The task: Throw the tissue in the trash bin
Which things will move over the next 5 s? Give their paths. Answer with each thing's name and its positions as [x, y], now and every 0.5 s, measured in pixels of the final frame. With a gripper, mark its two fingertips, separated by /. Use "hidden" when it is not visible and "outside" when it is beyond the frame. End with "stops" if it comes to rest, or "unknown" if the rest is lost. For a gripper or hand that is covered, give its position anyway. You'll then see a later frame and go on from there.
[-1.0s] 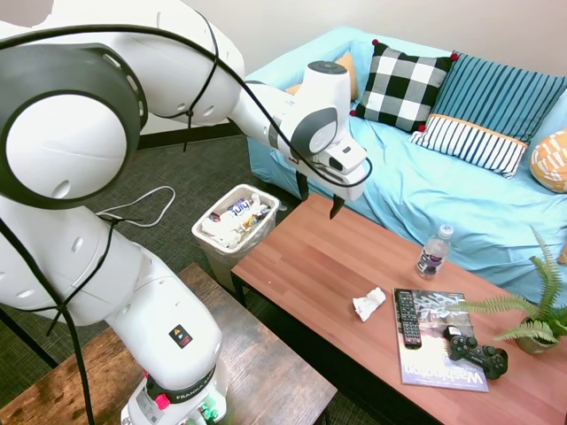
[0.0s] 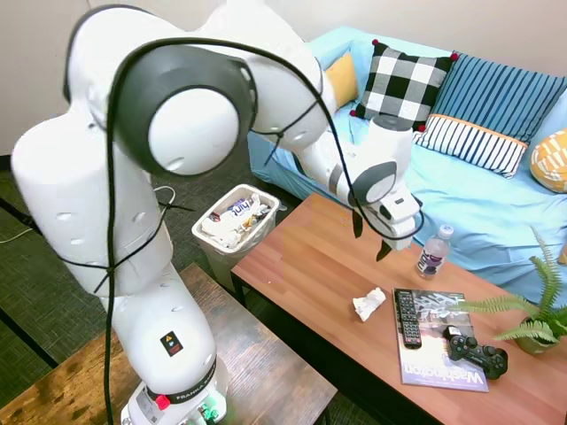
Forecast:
crumpled white tissue: [369, 304] [369, 304] [369, 304] [368, 304] [368, 304] [367, 299] [366, 278] [326, 222] [283, 186] [259, 187] [235, 189]
robot gripper: [357, 237]/[377, 260] [360, 257]/[379, 280] [363, 277]/[380, 299] [365, 291]/[380, 312] [366, 293]/[378, 310] [367, 290]/[376, 303] [366, 268]/[371, 275] [326, 214]/[330, 218] [282, 179]/[287, 183] [258, 180]/[266, 185] [235, 181]/[244, 186]

